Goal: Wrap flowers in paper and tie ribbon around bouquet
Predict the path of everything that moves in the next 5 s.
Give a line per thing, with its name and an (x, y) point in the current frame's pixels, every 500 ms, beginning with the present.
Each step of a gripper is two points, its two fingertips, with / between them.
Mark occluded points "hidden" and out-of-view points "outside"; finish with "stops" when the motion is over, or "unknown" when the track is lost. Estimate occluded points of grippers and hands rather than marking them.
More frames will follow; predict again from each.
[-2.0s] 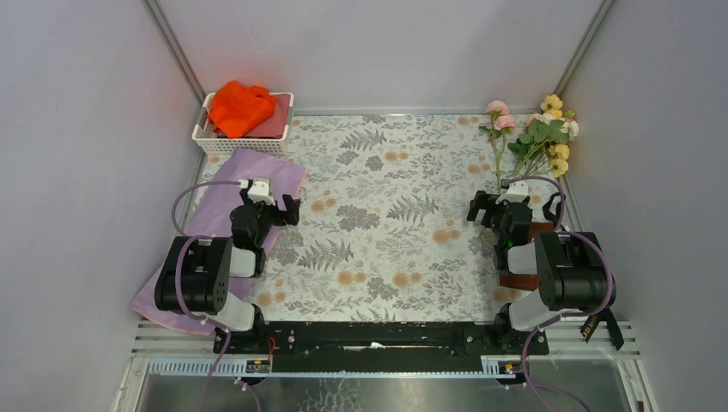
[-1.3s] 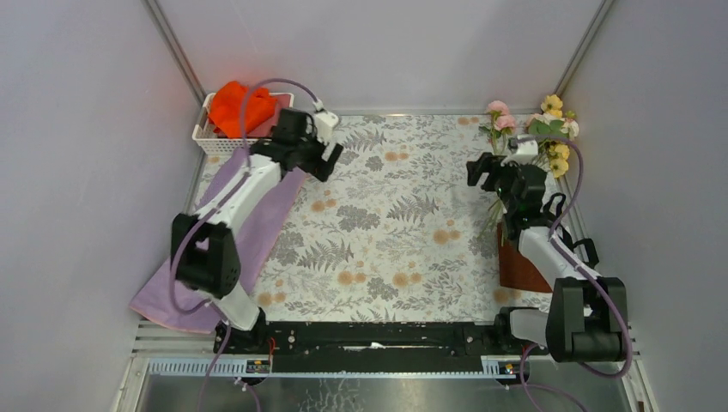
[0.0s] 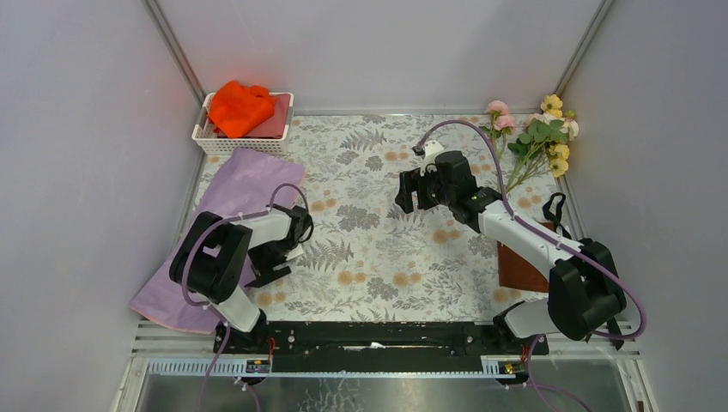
pink and purple wrapping paper: (218, 245) (218, 245) (218, 245) (218, 245) (218, 245) (214, 247) (211, 250) (275, 215) (297, 212) (300, 212) (304, 212)
robot's left gripper: (234, 255)/(246, 284) (253, 233)/(253, 233) (274, 205)/(294, 226) (289, 160)/(314, 171) (287, 165)/(304, 173) (281, 169)/(291, 173) (282, 167)/(282, 167) (349, 144)/(349, 144) (372, 153)/(372, 153) stops
robot's right gripper: (394, 199)/(417, 191) (395, 201)/(419, 192) (396, 198)/(421, 190) (396, 199)/(421, 191) (397, 201)/(422, 194) (398, 204)/(422, 196) (398, 204)/(422, 196) (366, 189)/(381, 183) (354, 165)/(368, 165) (362, 167)/(373, 170) (356, 169)/(369, 174)

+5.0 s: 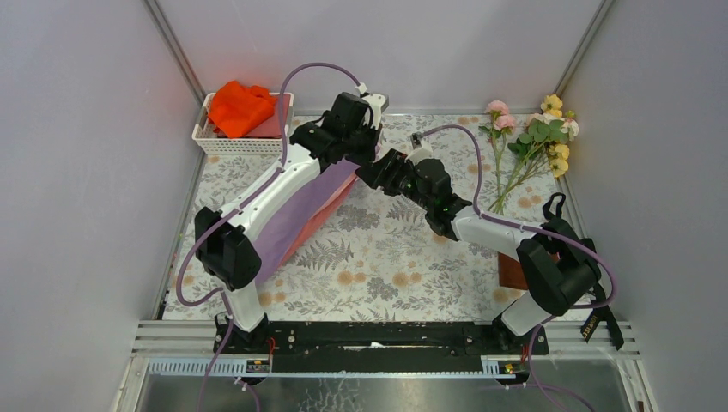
pink and purple wrapping paper: (304, 212) (306, 212) (302, 216) (309, 218) (326, 206) (353, 155) (328, 139) (348, 184) (376, 216) stops
robot's left gripper: (374, 157)/(374, 157) (376, 157)/(376, 157) (353, 153)/(376, 166) (337, 177)/(361, 196) (342, 174)/(342, 174) (277, 97)/(277, 97) (214, 84)/(214, 84) (296, 77)/(296, 77) (345, 139)/(345, 139) (348, 117)/(356, 129) (330, 95)/(350, 118)
robot's right gripper: (356, 169)/(369, 174) (360, 168)/(367, 171) (372, 171)/(372, 171) (377, 171)/(377, 171) (400, 164)/(400, 164) (462, 138)/(462, 138) (453, 165)/(453, 165) (456, 147)/(456, 147) (478, 184)/(480, 185) (504, 162)/(517, 171) (517, 158)/(527, 165)

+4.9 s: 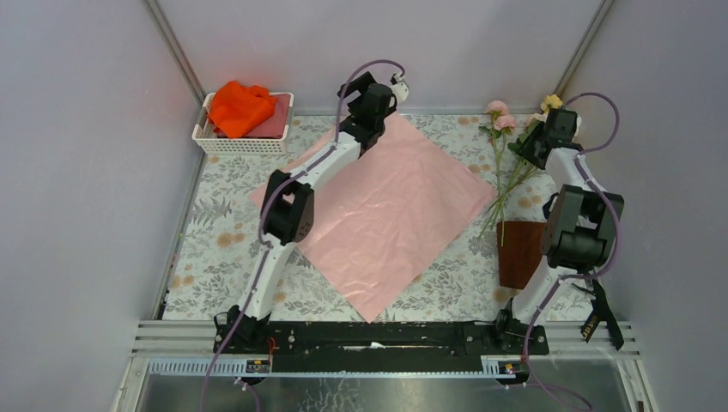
white rose stem: (532, 162) (532, 162) (532, 162) (532, 162) (553, 90) (451, 109) (358, 155) (354, 159) stops
peach rose stem: (523, 157) (523, 157) (523, 157) (523, 157) (523, 157) (523, 157) (523, 157) (523, 157) (523, 157) (526, 153) (513, 57)
robot's left gripper: (338, 88)/(357, 108) (319, 158)/(339, 181) (316, 156)/(340, 177) (314, 158)/(338, 179) (315, 153)/(339, 174) (284, 150)/(312, 164) (279, 160)/(306, 172) stops
robot's right gripper: (521, 151)/(531, 158) (518, 162)/(521, 164) (525, 152)/(534, 157) (520, 163)/(523, 165) (542, 140)/(542, 140) (402, 92)/(402, 92) (379, 140)/(397, 140) (520, 146)/(542, 161) (510, 150)/(522, 158) (526, 152)/(526, 152) (543, 49)/(543, 49)

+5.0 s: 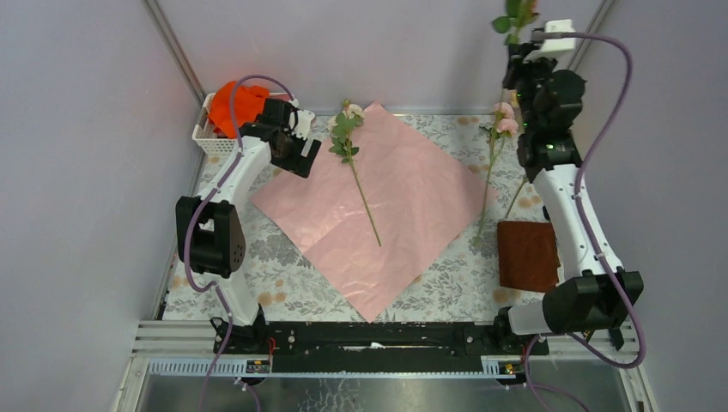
peach rose stem: (512, 51) (364, 136) (347, 168) stops
pink flower stem: (494, 157) (494, 157) (494, 157) (490, 161) (494, 152) (455, 139) (373, 151) (374, 161) (375, 168) stops
yellow flower stem: (533, 150) (533, 150) (533, 150) (533, 150) (533, 150) (533, 150) (533, 150) (533, 150) (533, 146) (528, 116) (459, 76)
robot's left gripper: (280, 162)/(308, 174) (279, 162)/(307, 174) (279, 166)/(306, 178) (279, 167)/(307, 178) (289, 161)/(314, 164) (298, 158)/(318, 159) (297, 156)/(318, 157) (295, 157)/(320, 161) (291, 161)/(316, 168) stops
robot's right gripper: (518, 44)/(518, 44) (366, 131)/(366, 131) (439, 139)/(463, 144) (482, 151)/(498, 156) (495, 156)/(495, 156) (457, 101)/(457, 101) (363, 153)/(376, 152) (495, 138)/(523, 149) (515, 168)/(535, 178) (530, 173)/(530, 173) (439, 104)/(439, 104)

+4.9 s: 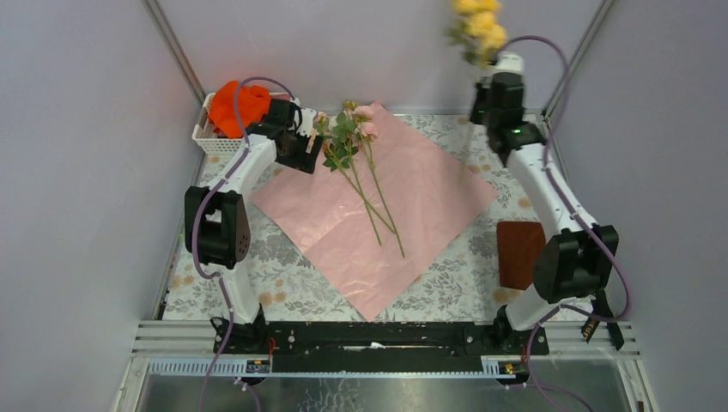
pink and purple wrapping paper: (374, 209) (374, 209) (374, 209) (373, 210) (372, 210) (372, 210) (372, 208) (375, 201) (379, 195) stops
yellow flower stem: (475, 63) (362, 153) (368, 156) (366, 156) stops
robot's left gripper: (288, 162)/(313, 170) (293, 160)/(317, 167) (315, 160)/(329, 163) (330, 165)/(342, 167) (324, 165)/(344, 172) (299, 188)/(320, 208) (295, 204)/(316, 224) (308, 206)/(323, 229) (326, 241)/(330, 269) (335, 233)/(341, 251) (348, 252)/(348, 252)
robot's right gripper: (477, 103)/(477, 103) (375, 180)/(379, 179) (390, 174)/(392, 174) (377, 199)/(377, 199) (377, 206)/(381, 205) (380, 301)/(372, 277) (367, 303)/(359, 284) (363, 278)/(363, 278) (371, 254)/(371, 254) (373, 253)/(373, 253) (383, 229)/(384, 229)

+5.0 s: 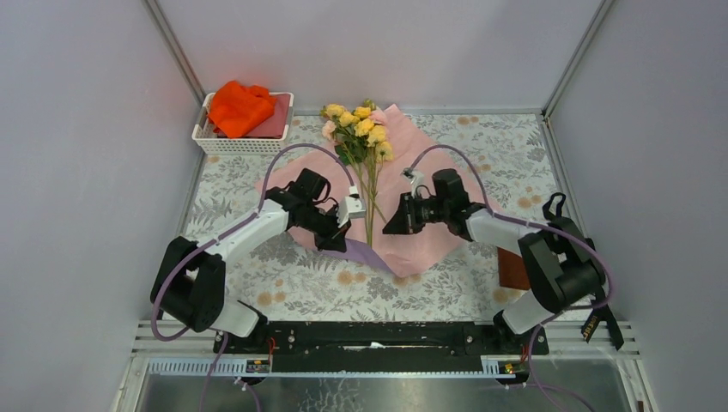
robot's left gripper: (348, 252)/(348, 252) (351, 241)/(351, 241) (342, 235)/(342, 235) (343, 239)/(343, 239) (344, 238)/(344, 238) (342, 236)/(342, 236) (322, 228)/(336, 240) (306, 234)/(317, 245) (332, 227)/(337, 235) (336, 244)/(340, 250) (335, 245)/(339, 251)
robot's right gripper: (382, 232)/(383, 231) (398, 276)/(398, 276) (395, 218)/(396, 218) (375, 232)/(375, 232) (389, 229)/(400, 226) (378, 264)/(387, 260) (389, 248)/(389, 248) (396, 245)/(396, 245) (401, 247)/(402, 247) (420, 234)/(424, 234) (396, 255)/(396, 255)

